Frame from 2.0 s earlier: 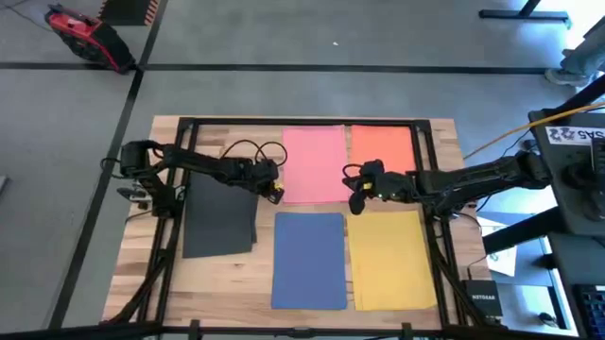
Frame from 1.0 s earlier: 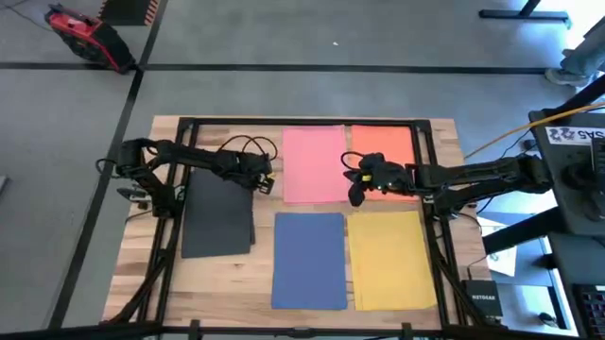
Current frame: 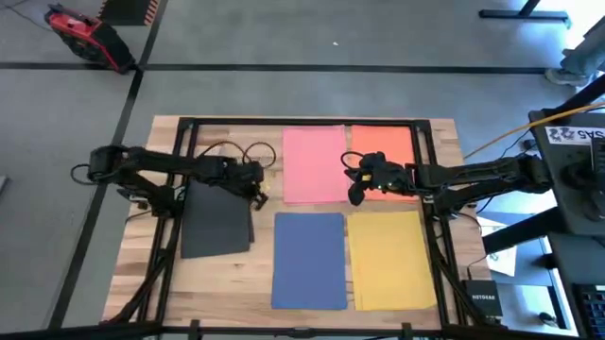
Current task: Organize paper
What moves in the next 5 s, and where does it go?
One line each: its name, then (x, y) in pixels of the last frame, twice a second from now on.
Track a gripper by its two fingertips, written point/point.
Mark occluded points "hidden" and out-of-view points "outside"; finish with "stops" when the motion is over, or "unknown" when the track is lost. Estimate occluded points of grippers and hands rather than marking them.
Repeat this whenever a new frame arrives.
left gripper: (252, 204)/(256, 200) (236, 250)/(240, 247) (225, 261)/(229, 259) (227, 256)/(231, 254) (235, 253)/(239, 252) (242, 250)/(246, 248) (248, 247)/(252, 245) (253, 246)/(257, 243) (253, 245)/(257, 242) (248, 212)/(251, 209) (242, 200)/(245, 196)

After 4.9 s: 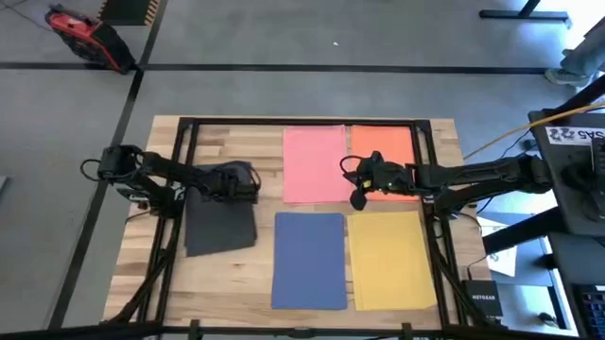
dark gray paper stack: (220, 206) (223, 204) (225, 203) (225, 203) (225, 202) (225, 199) (224, 196) (224, 191) stops
left gripper: (240, 199)/(243, 195) (248, 202)/(251, 198) (247, 214)/(251, 211) (233, 243)/(237, 240) (224, 264)/(227, 262) (231, 254)/(235, 253) (239, 245)/(242, 243) (240, 237)/(244, 235) (234, 232)/(237, 230) (225, 229)/(228, 227) (214, 228)/(218, 225)

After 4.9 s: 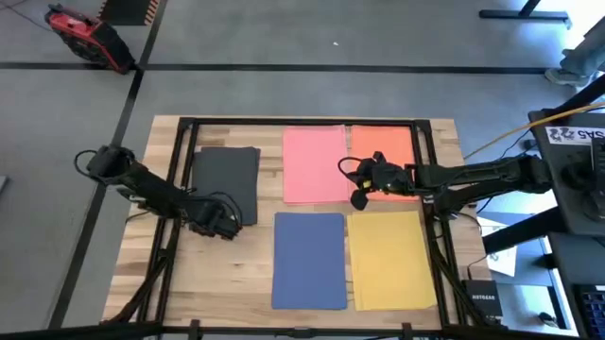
dark gray paper stack: (225, 187) (225, 187) (226, 180) (226, 178) (232, 171) (233, 169) stops
left gripper: (216, 228)/(219, 225) (207, 228)/(211, 225) (209, 221)/(213, 218) (209, 216)/(213, 213) (210, 211)/(213, 208) stops

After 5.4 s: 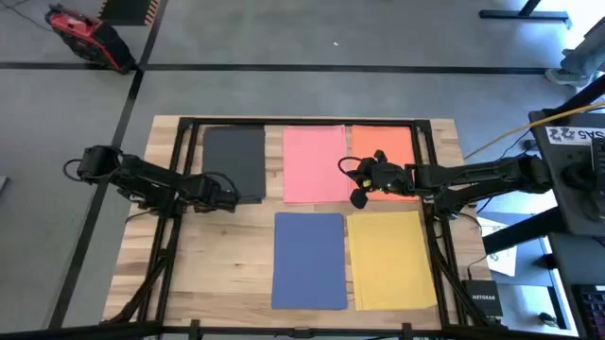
left gripper: (209, 205)/(213, 202) (212, 202)/(216, 199) (215, 199)/(219, 196) (218, 195)/(222, 193) (244, 189)/(248, 187) (270, 183)/(274, 180) (266, 185)/(269, 182) (263, 187)/(267, 184) (259, 199)/(269, 201) (261, 203)/(272, 208) (263, 201)/(275, 206)

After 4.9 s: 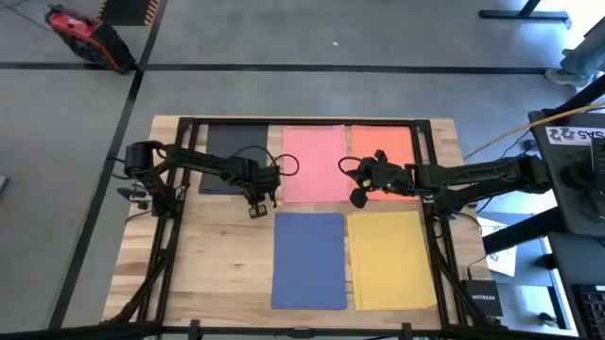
left gripper: (263, 202)/(275, 207) (263, 198)/(275, 203) (262, 202)/(274, 207) (260, 212)/(272, 217) (261, 207)/(273, 212) (261, 202)/(273, 207) (261, 199)/(273, 203) (261, 195)/(274, 199) (260, 195)/(271, 198) (252, 198)/(262, 198) (233, 187)/(242, 186)
right gripper: (346, 175)/(346, 172) (346, 175)/(346, 172) (346, 175)/(346, 172) (346, 175)/(346, 172) (346, 175)/(346, 172) (346, 175)/(346, 172) (346, 175)/(346, 172) (346, 175)/(346, 172) (346, 175)/(346, 172) (343, 181)/(343, 178) (324, 189)/(324, 186)

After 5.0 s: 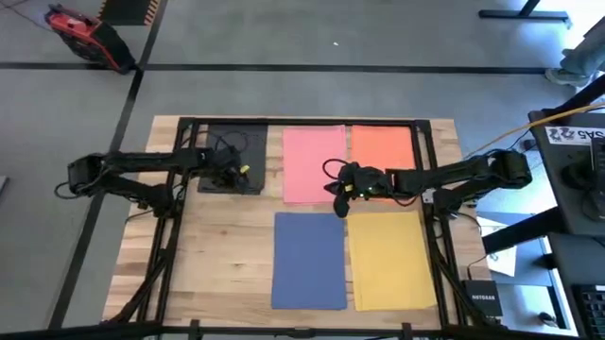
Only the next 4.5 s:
dark gray paper stack: (233, 155) (233, 155) (233, 155) (239, 164) (240, 176) (240, 184) stops
left gripper: (233, 187)/(242, 186) (231, 197)/(237, 194) (231, 195)/(235, 192) (231, 203)/(235, 201) (230, 217)/(234, 214) (232, 224)/(237, 221) (232, 192)/(240, 186) (233, 156)/(243, 151) (236, 152)/(245, 146) (237, 159)/(246, 152)
right gripper: (324, 189)/(324, 186) (316, 183)/(316, 181) (315, 178)/(315, 176) (315, 178)/(315, 175) (315, 178)/(315, 175) (315, 178)/(315, 175) (309, 176)/(309, 174) (287, 191)/(287, 188) (269, 205)/(269, 201) (261, 210)/(261, 206)

